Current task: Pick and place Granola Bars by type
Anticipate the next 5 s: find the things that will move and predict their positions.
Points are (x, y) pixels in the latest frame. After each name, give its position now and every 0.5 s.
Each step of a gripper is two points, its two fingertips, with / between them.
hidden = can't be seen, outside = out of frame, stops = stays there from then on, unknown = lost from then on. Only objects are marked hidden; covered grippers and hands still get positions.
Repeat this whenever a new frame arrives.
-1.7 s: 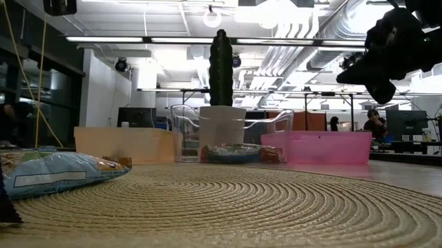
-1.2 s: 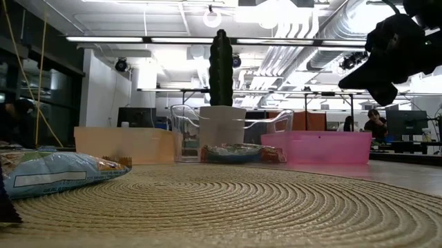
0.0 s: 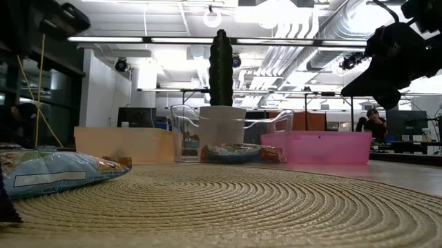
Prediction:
small light blue granola bar: (46, 154) (46, 154) (46, 154) (46, 154) (47, 154) (51, 154) (55, 154) (60, 154) (77, 153) (146, 98) (240, 16)
light blue and orange granola bar: (58, 173) (58, 173) (58, 173) (58, 173) (58, 173) (58, 173) (58, 173) (61, 173) (73, 172) (80, 172) (84, 172)
dark blue granola bar: (4, 200) (4, 200) (4, 200) (4, 200) (4, 200) (4, 200) (4, 200) (6, 198) (11, 190) stops
robot's left gripper: (19, 54)/(19, 54) (67, 75)/(37, 69) (67, 131)/(14, 131) (58, 145)/(10, 146) (64, 154)/(17, 158) (91, 153)/(52, 157) (88, 153)/(48, 157) (86, 163)/(46, 167) (80, 170)/(60, 173) (149, 132)/(139, 134) (258, 8)/(255, 5)
robot's right gripper: (342, 93)/(342, 93) (342, 93)/(342, 93) (345, 96)/(345, 96) (354, 86)/(354, 86) (354, 79)/(354, 79) (358, 87)/(358, 87) (361, 95)/(361, 95) (363, 94)/(363, 94) (369, 89)/(369, 89) (365, 91)/(365, 91) (363, 92)/(363, 92)

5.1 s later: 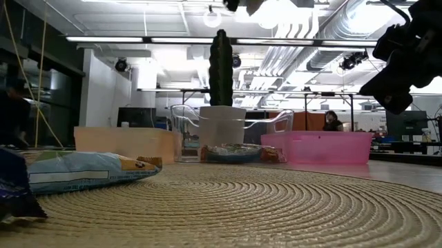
small light blue granola bar: (253, 6) hidden hidden hidden hidden (300, 43) (303, 77) (304, 106) (304, 106) (305, 106) hidden
robot's left gripper: outside outside outside outside outside (298, 42)/(303, 38) (302, 81)/(307, 78) (303, 108)/(308, 106) (302, 112)/(307, 109) (301, 113)/(310, 109) (302, 102)/(314, 97)

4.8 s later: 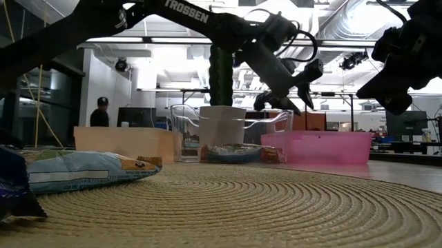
robot's left gripper: (299, 113)/(311, 107) (304, 70)/(315, 63) (292, 16)/(300, 5) outside outside outside outside outside (115, 52)/(133, 31) (105, 121)/(126, 104) (77, 143)/(95, 133)

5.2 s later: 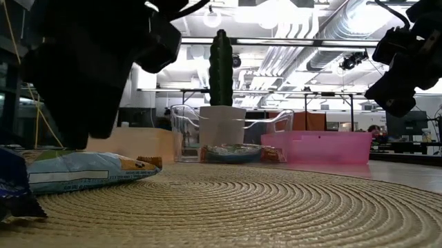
light blue and orange granola bar: (84, 172) (83, 171) (83, 171) hidden hidden hidden hidden hidden hidden (325, 63) (328, 85)
robot's left gripper: (75, 150)/(94, 140) (59, 192)/(88, 188) (48, 204)/(63, 207) (65, 189)/(73, 190) (168, 115)/(175, 113) outside outside outside outside (324, 39)/(327, 32) (307, 90)/(312, 85)

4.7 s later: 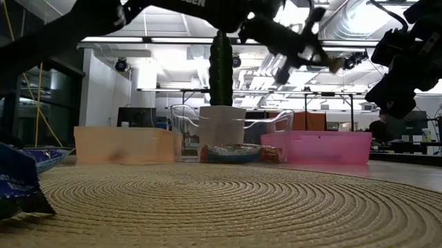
light blue and orange granola bar: (325, 63) (330, 100) (335, 136) (338, 158) stops
robot's left gripper: (324, 64)/(327, 58) (307, 89)/(311, 85) (308, 104)/(318, 95) (327, 85)/(338, 71) (310, 32)/(315, 25) outside outside outside outside outside outside

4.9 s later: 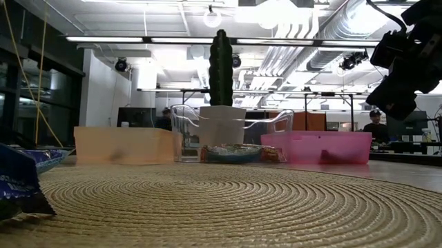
dark blue granola bar: (17, 184) (13, 189) (8, 201) hidden hidden hidden hidden hidden (180, 14) (156, 60) (139, 100)
robot's left gripper: outside outside outside outside outside outside outside outside (188, 6)/(192, 6) (163, 62)/(166, 62) (141, 113)/(144, 114)

